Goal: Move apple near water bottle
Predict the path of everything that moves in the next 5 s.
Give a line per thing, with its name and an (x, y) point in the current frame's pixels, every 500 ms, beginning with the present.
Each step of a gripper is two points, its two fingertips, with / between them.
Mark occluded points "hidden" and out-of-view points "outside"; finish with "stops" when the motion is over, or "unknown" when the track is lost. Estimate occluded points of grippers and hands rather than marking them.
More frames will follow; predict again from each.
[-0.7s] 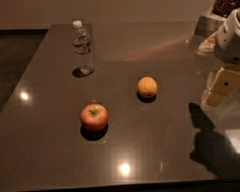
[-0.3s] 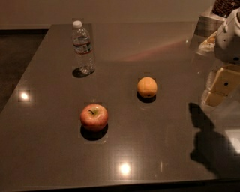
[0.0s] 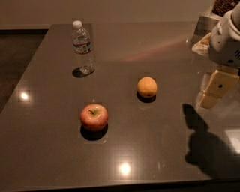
red apple: (94, 118) (94, 118) (94, 118) (94, 118) (94, 118) (94, 116) (93, 110) (93, 104) (90, 94) (88, 82) (93, 76)
robot gripper: (200, 112)/(193, 49) (178, 122)/(168, 58) (150, 130)/(140, 65) (121, 137)/(113, 73) (104, 145)/(98, 82) (94, 146)/(91, 88) (92, 133)/(91, 89) (90, 121)/(90, 90) (85, 107)/(88, 83) (80, 94)/(88, 74) (85, 86)/(94, 68)

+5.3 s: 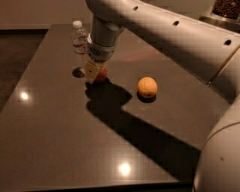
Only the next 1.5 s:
red apple: (97, 73) (100, 72) stops
robot gripper: (89, 83)/(98, 65) (93, 81)/(102, 65) (94, 81)/(103, 64) (94, 81)/(103, 63)

